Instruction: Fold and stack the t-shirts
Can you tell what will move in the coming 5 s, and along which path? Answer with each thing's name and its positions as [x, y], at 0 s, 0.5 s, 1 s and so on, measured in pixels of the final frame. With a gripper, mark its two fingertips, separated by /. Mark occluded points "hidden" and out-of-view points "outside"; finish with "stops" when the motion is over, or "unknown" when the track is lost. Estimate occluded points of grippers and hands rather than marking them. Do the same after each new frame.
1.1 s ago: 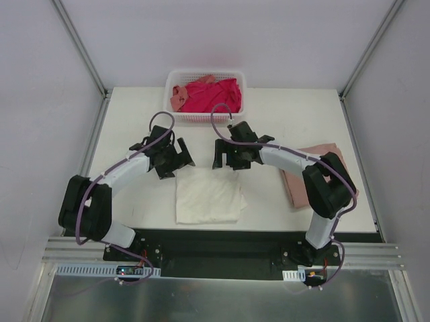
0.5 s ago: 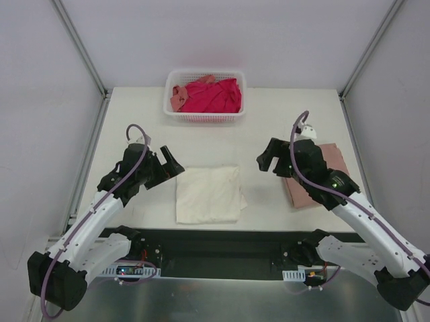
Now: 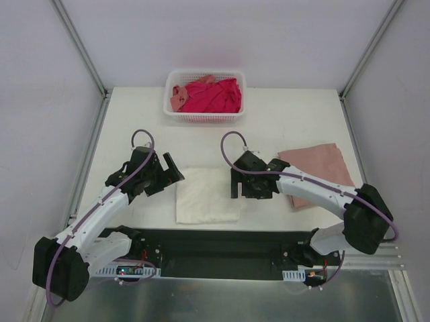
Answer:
folded cream t-shirt: [209, 195] [209, 195] [224, 194] [247, 192] [272, 186] [289, 178] [302, 173] [309, 171] [310, 172] [312, 174] [316, 174]
robot's right gripper: [234, 197]/[257, 197] [221, 202]/[242, 203] [220, 201]/[224, 201] [251, 193]/[252, 192] [293, 176]/[294, 175] [301, 169]/[303, 168] [314, 168]/[316, 168] [325, 170]/[327, 170] [335, 171]/[336, 171] [331, 177]/[334, 178] [337, 161]/[362, 169]

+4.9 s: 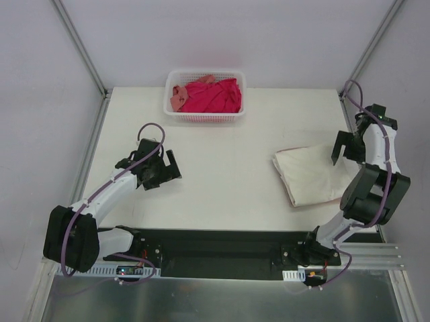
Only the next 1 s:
robot's right gripper: [336, 164]/[361, 171] [320, 166]/[342, 179] [326, 172]/[345, 188]

